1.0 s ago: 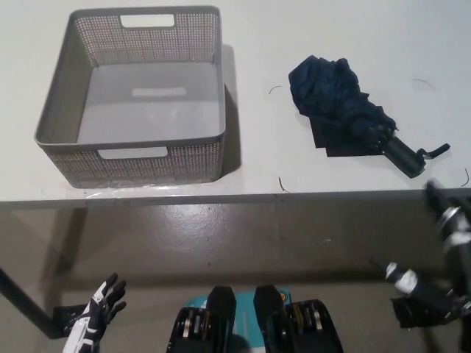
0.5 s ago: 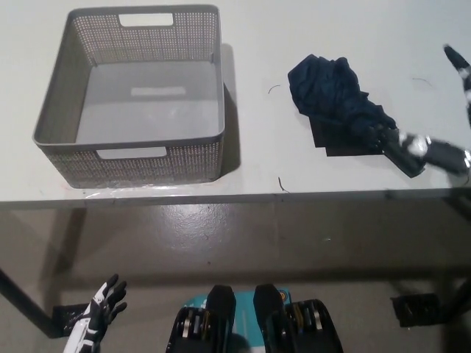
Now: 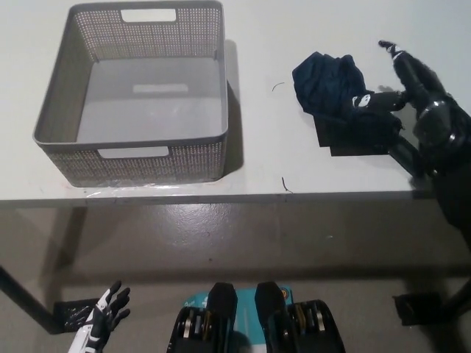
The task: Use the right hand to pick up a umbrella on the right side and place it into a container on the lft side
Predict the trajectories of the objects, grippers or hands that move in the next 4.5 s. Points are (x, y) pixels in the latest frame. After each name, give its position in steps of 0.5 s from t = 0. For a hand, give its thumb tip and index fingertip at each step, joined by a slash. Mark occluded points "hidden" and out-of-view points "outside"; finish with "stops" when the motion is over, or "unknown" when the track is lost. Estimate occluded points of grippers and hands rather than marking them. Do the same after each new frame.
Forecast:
navy folded umbrella: (348, 112) (348, 112) (350, 113) (326, 63) hidden hidden (144, 78) (174, 108) (165, 109) (165, 109)
left robot hand: (119, 282)/(130, 289) (125, 284)/(134, 291) (131, 284)/(140, 290) (132, 280)/(141, 288) (135, 282)/(144, 290) (148, 288)/(157, 295) (158, 284)/(166, 291) (164, 279)/(171, 287) (166, 281)/(172, 288) (164, 285)/(171, 293)
right robot hand: (343, 104)/(380, 43) (329, 136)/(365, 89) (339, 129)/(365, 100) (320, 85)/(343, 42) (199, 2)/(221, 0) (123, 38)/(140, 17) (146, 93)/(158, 39) (144, 96)/(161, 29) outside (249, 46)/(297, 0)

